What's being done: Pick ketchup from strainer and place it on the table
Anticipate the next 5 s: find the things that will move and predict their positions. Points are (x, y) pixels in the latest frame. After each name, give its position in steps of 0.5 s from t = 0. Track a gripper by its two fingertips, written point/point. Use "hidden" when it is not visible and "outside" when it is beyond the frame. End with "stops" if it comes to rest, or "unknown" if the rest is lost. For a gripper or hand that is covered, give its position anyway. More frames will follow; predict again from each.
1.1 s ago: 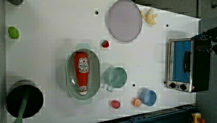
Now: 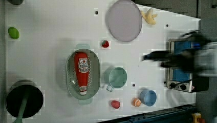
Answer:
red ketchup bottle: (82, 72) (82, 72) (82, 72) (82, 72) (82, 71) (85, 69) (97, 66) (117, 56) (148, 42) (170, 40) (165, 49)
black robot gripper: (142, 59)/(160, 65) (96, 83)/(109, 85) (78, 84)/(91, 85) (75, 79)/(88, 79) (75, 78)/(87, 78) (79, 74)/(90, 75) (87, 71)/(99, 73) (106, 60)/(118, 63) (138, 45)/(148, 48) (161, 42)/(170, 45) (158, 48)/(168, 52)

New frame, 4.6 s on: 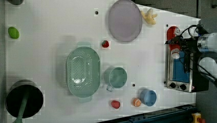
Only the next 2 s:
red ketchup bottle: (174, 41) (161, 52) (148, 62) (141, 68) (141, 68)
black robot gripper: (165, 43)/(175, 46) (155, 50)/(165, 54) (146, 57)/(156, 62) (149, 55)/(159, 61) (159, 48)/(170, 56)

